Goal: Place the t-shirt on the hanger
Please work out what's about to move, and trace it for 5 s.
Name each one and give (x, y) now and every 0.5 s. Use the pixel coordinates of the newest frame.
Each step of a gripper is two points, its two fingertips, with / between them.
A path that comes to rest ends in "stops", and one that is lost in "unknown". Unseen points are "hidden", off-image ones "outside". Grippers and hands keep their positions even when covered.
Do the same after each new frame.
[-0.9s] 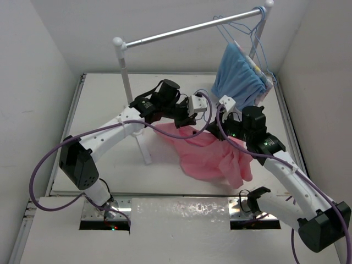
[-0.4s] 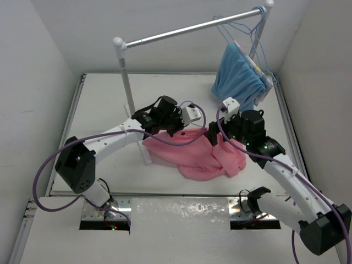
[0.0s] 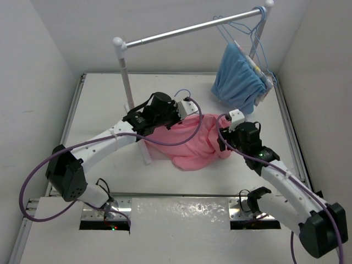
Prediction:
pink t-shirt: (188, 140) (190, 142) (190, 142) (192, 142) (188, 140) (180, 139) (183, 140) (187, 140) (194, 113) (197, 94) (190, 97)
light blue wire hanger: (181, 113) (183, 115) (182, 115) (178, 118) (176, 113) (176, 111) (180, 113) (193, 108) (200, 74) (202, 50) (190, 56)
robot's left gripper: (179, 115)/(180, 116) (180, 119)/(181, 120) (178, 118)/(179, 119) (174, 120)/(174, 121) (172, 113)/(172, 114) (173, 113)/(173, 114) (175, 113)/(176, 114) (178, 102)/(182, 111) (158, 82)/(174, 104) (137, 124)/(148, 144) (143, 128)/(152, 147)
robot's right gripper: (218, 139)/(231, 134) (225, 133)/(231, 131) (229, 128)/(230, 128) (236, 124)/(244, 123) (233, 116)/(252, 112) (198, 120)/(210, 101) (192, 122)/(193, 119) (203, 122)/(203, 122) (216, 96)/(217, 95) (212, 66)/(213, 65) (192, 73)/(192, 72)

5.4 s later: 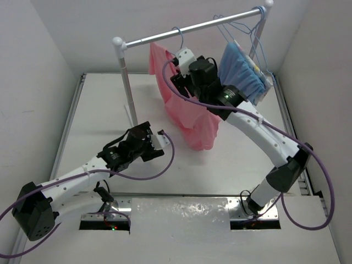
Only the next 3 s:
robot's left gripper: (143, 128)/(153, 147) (124, 126)/(139, 140) (124, 123)/(140, 136) (124, 124)/(140, 137) (125, 124)/(140, 138) (124, 126)/(139, 139) (123, 126)/(138, 140)
robot's right gripper: (184, 85)/(202, 73) (211, 124)/(232, 111) (197, 146)/(212, 134) (201, 138)/(202, 138) (200, 150)/(216, 140) (239, 139)/(259, 142) (247, 152)/(265, 161)

